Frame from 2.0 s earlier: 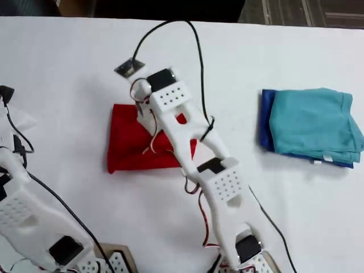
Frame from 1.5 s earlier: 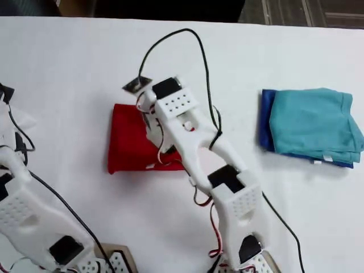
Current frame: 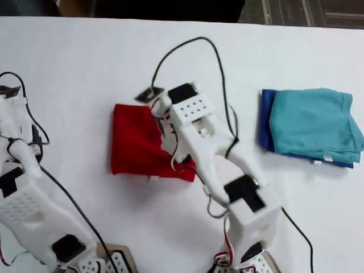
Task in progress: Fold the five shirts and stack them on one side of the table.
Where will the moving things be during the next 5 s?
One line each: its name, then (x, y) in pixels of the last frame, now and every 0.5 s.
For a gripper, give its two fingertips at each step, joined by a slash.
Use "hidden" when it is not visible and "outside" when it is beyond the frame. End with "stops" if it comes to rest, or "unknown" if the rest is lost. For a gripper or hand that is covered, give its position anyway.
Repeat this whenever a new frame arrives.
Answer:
right gripper: (179, 160)/(183, 157) (192, 130)/(196, 127) (197, 115)/(202, 113) (194, 123)/(198, 121) (193, 123)/(197, 122) (191, 123)/(196, 122) (192, 118)/(196, 116) (192, 113)/(197, 111) (193, 107)/(198, 105) (191, 105)/(197, 102) (181, 131)/(192, 125)

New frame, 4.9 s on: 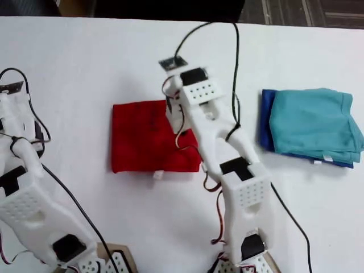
red folded shirt: (156, 136) (156, 136) (156, 136) (156, 136) (156, 137) (186, 128) (227, 116) (267, 104) (300, 114) (312, 109) (312, 111)
right gripper: (181, 131)/(192, 125) (177, 133)/(190, 126) (173, 135)/(188, 126) (172, 137)/(185, 129) (174, 138)/(180, 134) (204, 133)/(209, 129) (245, 124)/(250, 121) (286, 116)/(291, 113) (319, 118)/(324, 116) (338, 112)/(343, 109) (347, 104)/(357, 101)

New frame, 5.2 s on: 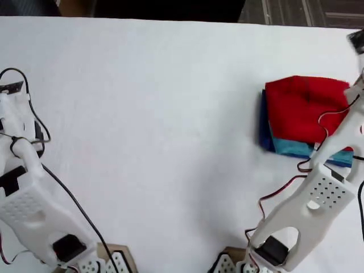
white shirt with black lettering: (7, 130) (7, 130) (7, 130) (7, 130) (7, 130) (7, 130) (7, 130) (7, 130) (10, 117) (86, 107) (114, 117)
left gripper: (19, 143)/(14, 146) (19, 143)/(14, 146) (18, 142)/(14, 146) (18, 142)/(13, 145) outside outside outside outside (7, 110)/(2, 111) (78, 89)/(74, 86) (97, 94)/(92, 91)
right gripper: (350, 102)/(362, 98) (329, 102)/(344, 101) (312, 118)/(328, 116) (295, 133)/(312, 131) (237, 172)/(251, 165) (214, 190)/(225, 181) (212, 191)/(226, 179) (214, 190)/(230, 176) stops

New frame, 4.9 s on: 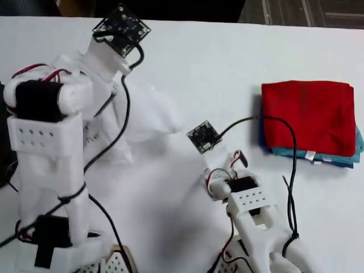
white shirt with black lettering: (114, 114) (115, 140) (116, 139) (117, 139) (123, 136) (140, 131) (152, 129) stops
left gripper: (97, 87)/(92, 84) (98, 142)/(93, 139) (76, 151)/(72, 148) (64, 156)/(59, 153) (68, 153)/(61, 147) (80, 146)/(64, 134) (110, 158)/(89, 136) (119, 158)/(94, 132) (120, 156)/(103, 138) (121, 154)/(112, 145) (113, 144)/(109, 140)
right gripper: (216, 189)/(232, 175) (206, 180)/(223, 165) (175, 175)/(190, 156) (158, 167)/(168, 152) (176, 149)/(180, 146) (214, 126)/(218, 123) (242, 117)/(246, 114) (243, 117)/(247, 115) (243, 117)/(247, 115) (243, 118)/(247, 115) (242, 114)/(246, 111)

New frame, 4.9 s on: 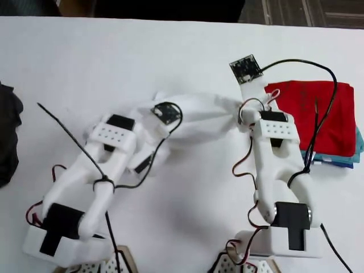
white shirt with black lettering: (153, 129) (152, 117) (148, 113) (160, 153) (162, 158) (162, 158) (162, 157) (162, 157) (162, 156) (156, 145) (145, 114)
left gripper: (121, 153)/(117, 149) (81, 110)/(77, 106) (64, 100)/(59, 97) (70, 156)/(65, 154) (72, 160)/(68, 158) (72, 160)/(68, 158) (72, 160)/(68, 158) (72, 160)/(68, 158) (72, 160)/(68, 158) (70, 148)/(66, 145) (56, 106)/(51, 103)
right gripper: (243, 118)/(247, 115) (241, 97)/(245, 94) (249, 103)/(254, 101) (250, 170)/(263, 162) (250, 155)/(271, 140) (183, 133)/(200, 120) (178, 136)/(191, 127) (173, 140)/(181, 133) (168, 143)/(172, 140) (177, 114)/(182, 111) (182, 92)/(186, 89)

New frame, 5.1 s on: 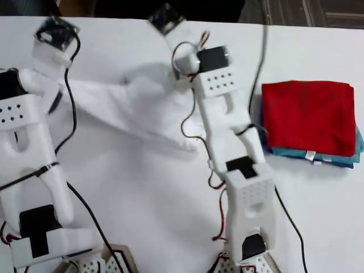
white shirt with black lettering: (142, 107) (137, 115) (132, 123) (130, 126) (130, 125) (130, 125) (139, 131) (147, 136) stops
left gripper: (52, 97)/(48, 94) (52, 125)/(48, 122) (52, 154)/(47, 151) (52, 165)/(47, 162) (52, 165)/(47, 162) (52, 165)/(47, 162) (60, 160)/(55, 158) (67, 156)/(63, 154) (70, 155)/(65, 152) stops
right gripper: (182, 88)/(187, 85) (179, 111)/(187, 104) (176, 134)/(188, 123) (175, 131)/(190, 119) (178, 117)/(192, 106) (173, 117)/(180, 112) (184, 120)/(189, 116) (199, 138)/(207, 132) (209, 150)/(222, 139) (202, 139)/(216, 128) (195, 123)/(205, 115)

